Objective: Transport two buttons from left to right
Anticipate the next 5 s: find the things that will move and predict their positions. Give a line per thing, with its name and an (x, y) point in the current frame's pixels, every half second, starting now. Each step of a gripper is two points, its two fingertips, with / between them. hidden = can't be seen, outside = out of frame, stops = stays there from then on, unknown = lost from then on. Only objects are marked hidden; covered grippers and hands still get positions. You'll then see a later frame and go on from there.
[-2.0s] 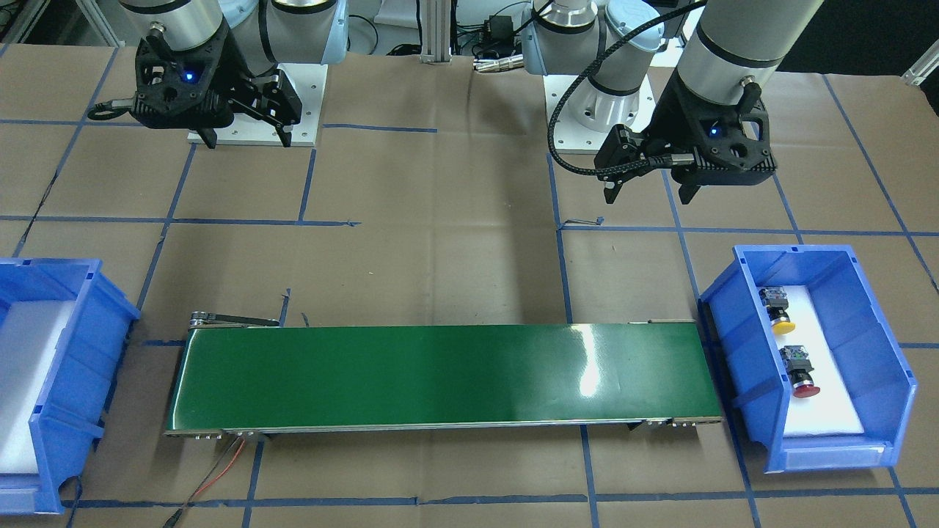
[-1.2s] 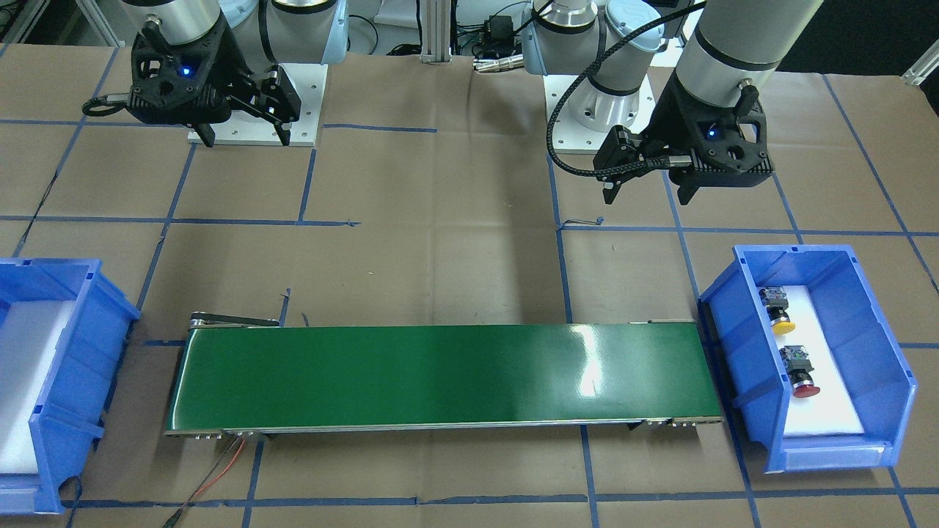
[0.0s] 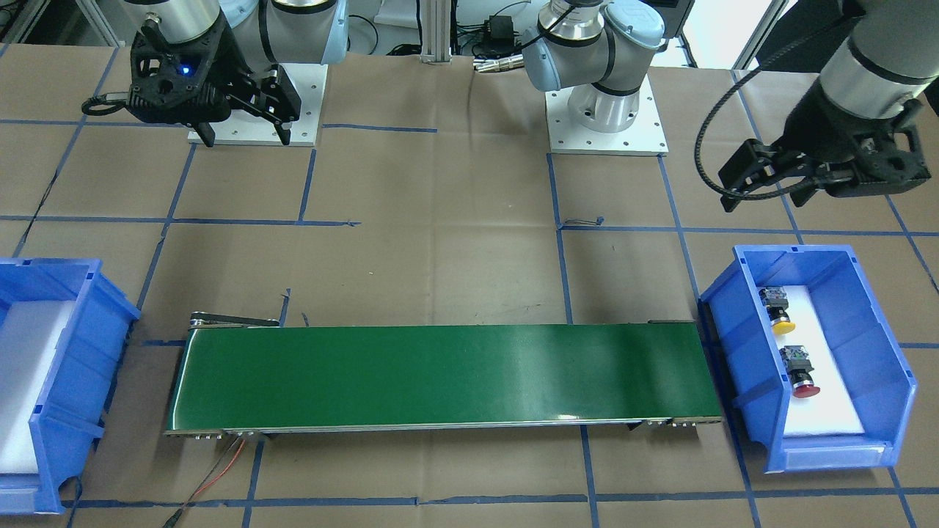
yellow push button: (778, 309) (778, 309) (778, 309) (778, 309) (778, 309) (778, 309) (779, 309) (782, 309) (786, 308) (814, 300) (853, 290)
robot's left gripper: (830, 199)/(768, 204) (894, 199)/(838, 202) (878, 238)/(824, 241) (842, 269)/(792, 271) (828, 293)/(778, 294) (816, 316)/(767, 315) (800, 319)/(753, 318) (789, 313)/(749, 313) (783, 314)/(762, 314) (815, 311)/(792, 311) (860, 297)/(837, 297)

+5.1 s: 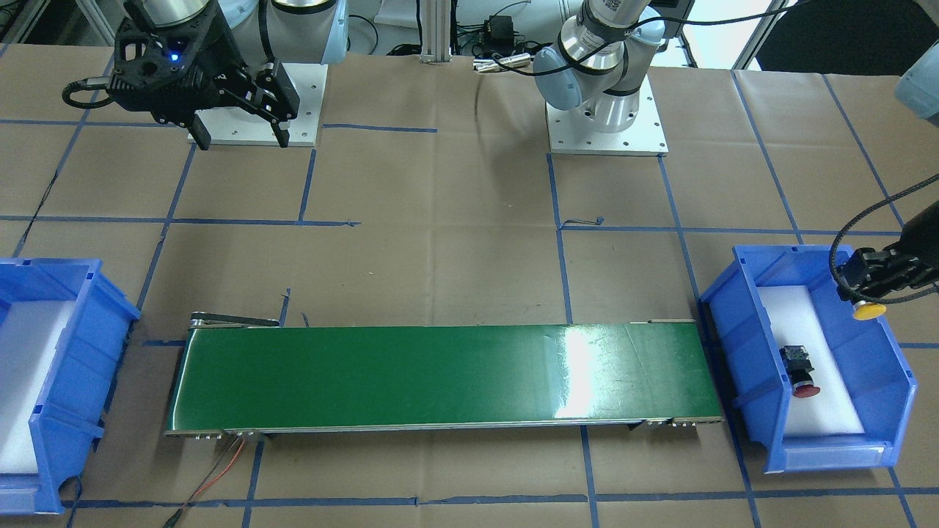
yellow push button: (861, 289) (790, 314) (719, 340) (648, 365) (637, 367) (628, 368) (611, 368) (594, 368) (579, 368) (564, 368) (551, 369)
robot's left gripper: (864, 297)/(840, 296) (811, 320)/(784, 318) (694, 349)/(667, 348) (657, 369)/(632, 368) (666, 372)/(632, 371) (717, 347)/(653, 346) (750, 313)/(681, 312) (830, 314)/(765, 316) (886, 307)/(827, 307) (877, 321)/(822, 321) (851, 344)/(800, 345)
robot's right gripper: (285, 142)/(212, 143) (285, 143)/(212, 144) (286, 145)/(214, 146) (286, 150)/(215, 152) (287, 152)/(216, 153) (288, 156)/(217, 157) stops

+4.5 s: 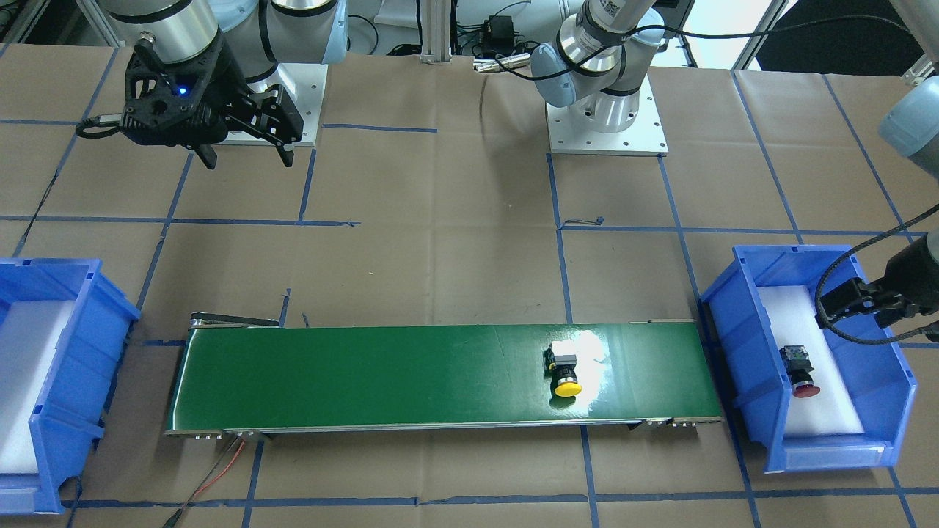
yellow push button: (563, 368) (551, 369) (538, 369) (524, 370) (509, 370) (495, 370) (480, 370) (463, 370) (447, 371) (430, 372) (413, 372)
red push button: (800, 371) (800, 371) (800, 371) (802, 371) (806, 371) (825, 361) (860, 341) (792, 338) (721, 335) (698, 345) (682, 356)
robot's left gripper: (877, 322)/(822, 322) (850, 345)/(799, 345) (823, 356)/(774, 357) (820, 366)/(775, 366) (815, 370)/(788, 371) (834, 367)/(811, 367) (872, 330)/(846, 331) (839, 321)/(812, 322) (721, 329)/(694, 331) (683, 330)/(658, 332) (678, 355)/(653, 356)
robot's right gripper: (289, 161)/(218, 162) (289, 160)/(218, 161) (289, 160)/(219, 162) (289, 161)/(218, 162) (289, 161)/(218, 162) (289, 162)/(218, 163) (289, 162)/(218, 163) (289, 162)/(218, 163) (289, 162)/(218, 163) (290, 167)/(220, 168) (292, 218)/(223, 219)

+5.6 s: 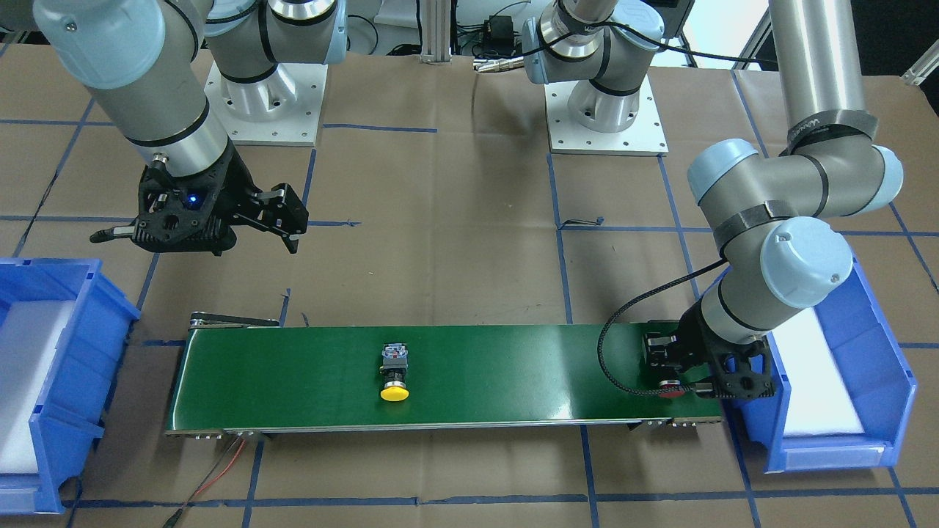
yellow push button: (393, 373) (378, 373) (363, 373) (348, 373) (333, 374) (317, 374) (301, 374) (285, 374) (247, 364) (202, 351) hidden
red push button: (665, 370) (651, 370) (636, 371) (623, 371) (609, 373) (595, 373) (580, 373) (565, 374) (550, 374) (535, 374) (521, 374)
robot's left gripper: (677, 365)/(652, 366) (694, 363)/(643, 364) (712, 336)/(653, 337) (697, 261)/(634, 264) (670, 215)/(606, 217) (669, 211)/(604, 212) (672, 210)/(606, 211) (680, 209)/(614, 213) stops
robot's right gripper: (293, 244)/(224, 246) (294, 262)/(226, 263) (300, 287)/(232, 289) (309, 324)/(245, 327) (321, 351)/(259, 355) (323, 356)/(263, 359) (314, 363)/(255, 363) (312, 366)/(253, 366) (291, 371)/(248, 370) (245, 361)/(216, 359) (94, 324)/(61, 322)

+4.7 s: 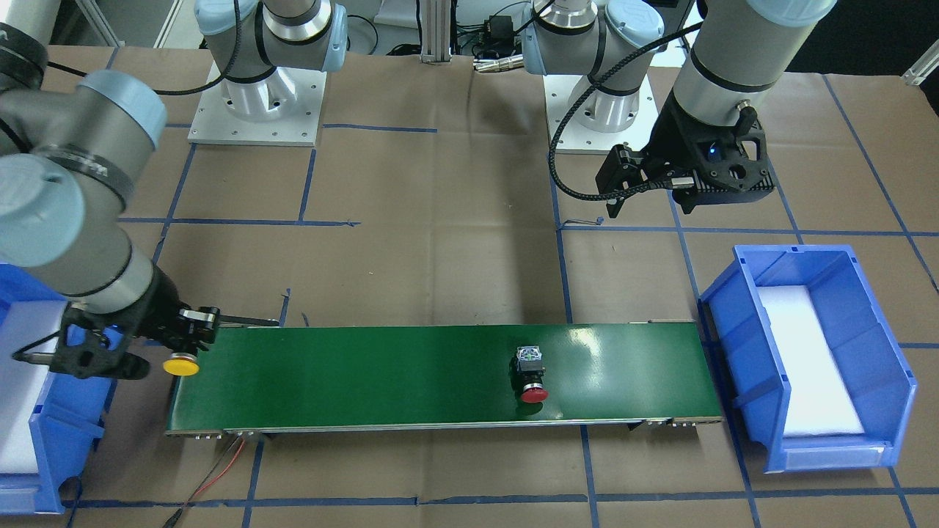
yellow push button: (186, 346) hidden hidden hidden (24, 346) (33, 344) (41, 342) stops
red push button: (530, 374) (517, 375) (505, 375) (485, 375) (467, 376) (453, 376) (439, 377) (426, 377) (406, 378) (385, 378) (374, 378)
robot's right gripper: (210, 345)/(180, 343) (36, 320)/(3, 318) outside (19, 350)/outside (46, 346)/(19, 344) (58, 341)/(32, 340) (60, 337)/(33, 335) (50, 339)/(7, 336) (23, 334)/outside (20, 288)/outside (171, 261)/(99, 258)

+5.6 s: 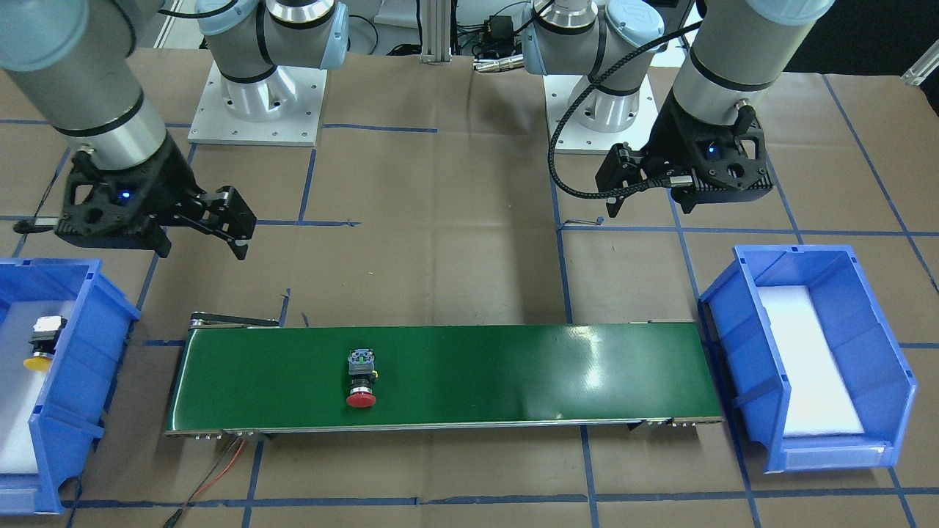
red push button: (361, 378) (339, 378) (326, 378) (314, 378) (299, 380) (282, 380) (268, 380) (254, 379) (210, 373) hidden hidden
robot's right gripper: (262, 264)/(190, 263) (270, 299)/(200, 299) (273, 332)/(206, 332) (276, 348)/(211, 347) (278, 368)/(215, 364) (295, 374)/(235, 370) (296, 376)/(242, 372) (266, 377)/(236, 375) (216, 365)/(183, 364) (57, 357)/(19, 356) outside

